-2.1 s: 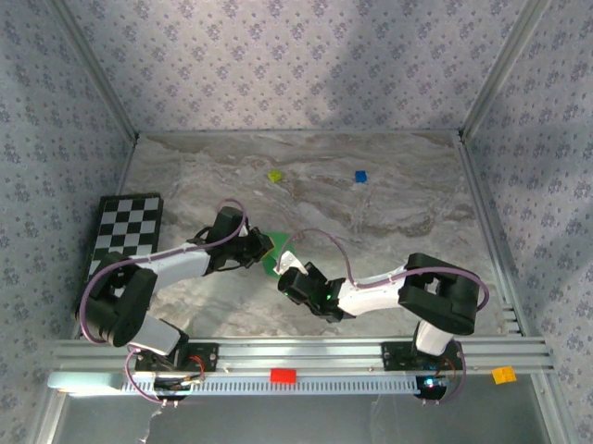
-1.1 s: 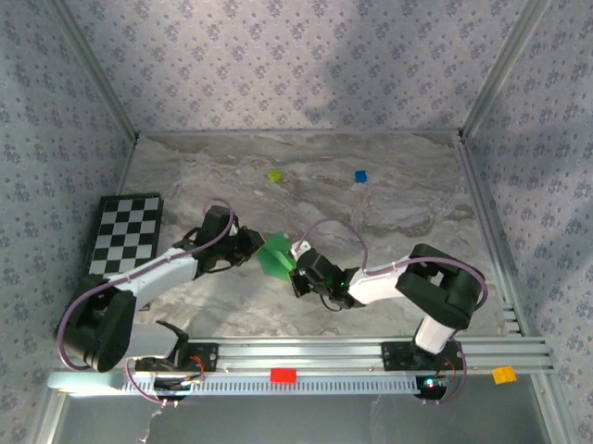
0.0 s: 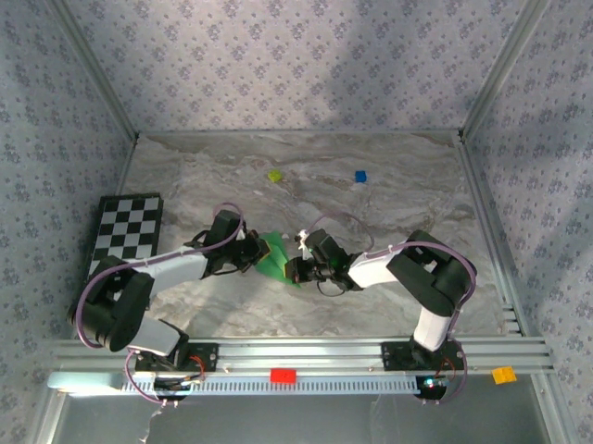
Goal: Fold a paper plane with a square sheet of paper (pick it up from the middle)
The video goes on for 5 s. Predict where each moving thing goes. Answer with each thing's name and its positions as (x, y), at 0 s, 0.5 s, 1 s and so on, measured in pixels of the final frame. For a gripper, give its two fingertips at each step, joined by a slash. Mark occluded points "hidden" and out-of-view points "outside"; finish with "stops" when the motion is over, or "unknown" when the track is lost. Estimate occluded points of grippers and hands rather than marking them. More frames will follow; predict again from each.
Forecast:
robot's right gripper: (285, 271)/(285, 271) (285, 271)/(285, 271) (284, 270)/(284, 270) (284, 270)/(284, 270) (284, 270)/(284, 270) (283, 270)/(284, 270) (286, 274)/(288, 274) (287, 276)/(290, 276) (291, 279)/(292, 279) stops

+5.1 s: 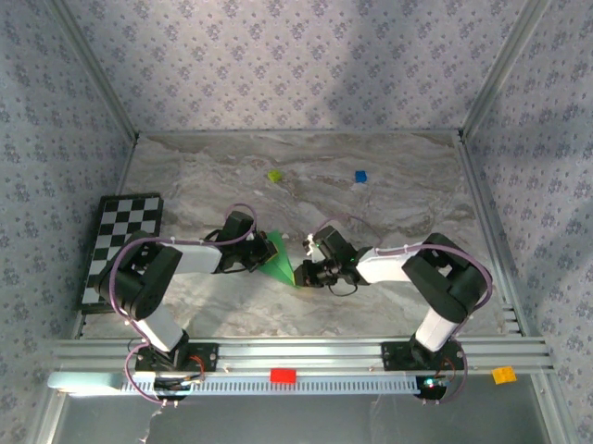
robot's right gripper: (294, 282)/(297, 282) (295, 283)/(297, 283) (297, 284)/(298, 284) (297, 278)/(302, 278) (279, 267)/(280, 267) (285, 274)/(285, 274) (288, 278)/(288, 278) (296, 284)/(296, 284) (290, 280)/(290, 280) (295, 278)/(297, 278) (275, 283)/(276, 283)

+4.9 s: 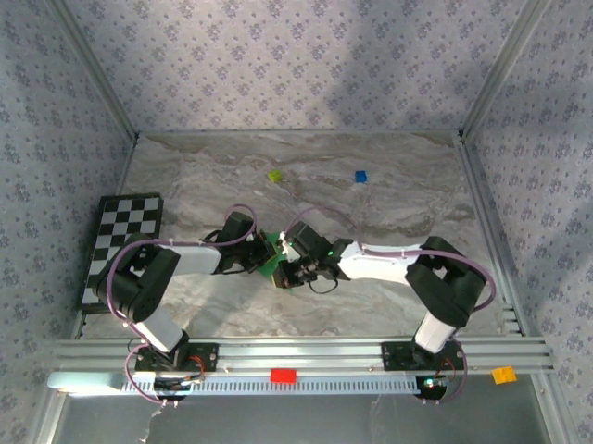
robot's left gripper: (275, 254)/(275, 254) (275, 254)/(275, 254) (275, 254)/(275, 254) (275, 254)/(275, 254) (275, 254)/(275, 254) (274, 255)/(274, 255) (274, 255)/(274, 255) (273, 254)/(273, 254) (275, 255)/(275, 255) (267, 253)/(267, 253) (258, 245)/(258, 245)
robot's right gripper: (276, 282)/(276, 282) (284, 286)/(284, 286) (285, 284)/(287, 284) (279, 262)/(281, 262) (280, 267)/(281, 267) (284, 269)/(284, 270) (277, 263)/(278, 263) (281, 266)/(282, 266) stops

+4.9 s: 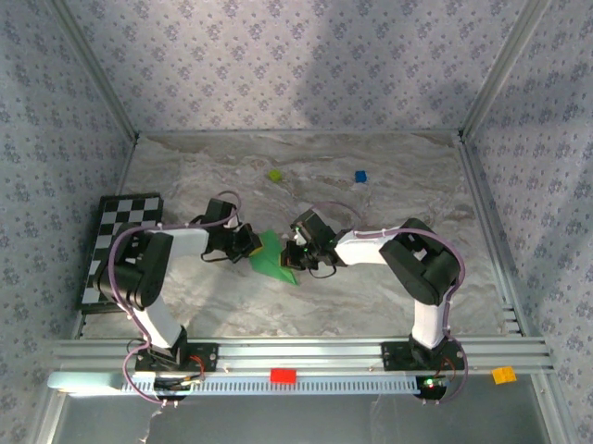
robot's left gripper: (260, 247)/(260, 247) (251, 238)/(251, 238) (246, 233)/(246, 233) (267, 240)/(267, 240) (268, 249)/(268, 249) stops
robot's right gripper: (283, 265)/(283, 265) (283, 265)/(283, 265) (286, 267)/(286, 267) (288, 268)/(288, 268) (286, 265)/(286, 265) (272, 263)/(273, 263) (277, 266)/(277, 266) (280, 270)/(280, 270) (273, 261)/(273, 261) (279, 265)/(279, 265) (289, 279)/(290, 279)

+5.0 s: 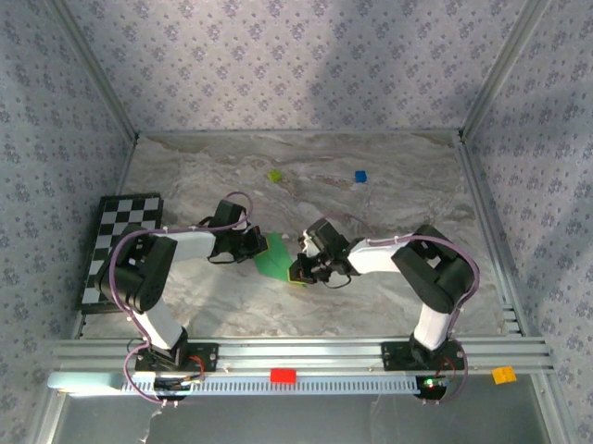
robot's right gripper: (289, 279)/(290, 279) (297, 285)/(298, 285) (301, 274)/(311, 277) (300, 284)/(308, 287) (303, 281)/(311, 284) (302, 279)/(311, 282) (301, 278)/(311, 282) (298, 279)/(308, 283) stops

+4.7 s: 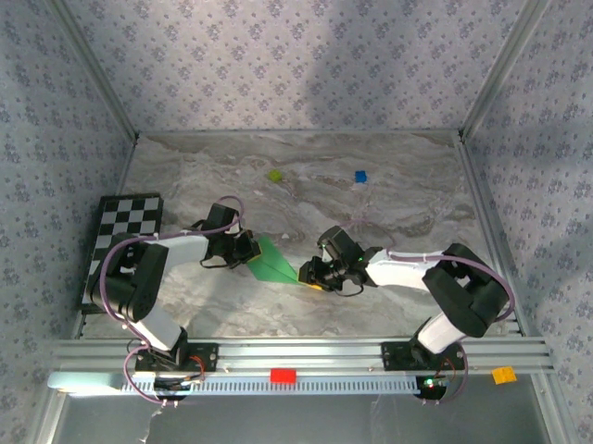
green folded paper: (271, 262) (271, 261) (270, 261) (270, 261) (270, 262) (291, 249) (328, 231) (343, 225) (343, 229) (339, 236) (333, 247)
robot's left gripper: (259, 254)/(259, 254) (259, 254)/(259, 254) (259, 254)/(259, 254) (259, 254)/(259, 254) (259, 254)/(260, 253) (252, 232)/(260, 228) (240, 229)/(249, 224) (229, 233)/(240, 227) (223, 236)/(235, 229) stops
robot's right gripper: (300, 280)/(309, 284) (295, 278)/(303, 282) (291, 273)/(298, 276) (292, 270)/(295, 272) (296, 274)/(297, 274) (313, 261)/(313, 261) (345, 253)/(346, 253) (361, 247)/(362, 247) (357, 243)/(357, 243) (351, 250)/(351, 249) (331, 272)/(334, 270)

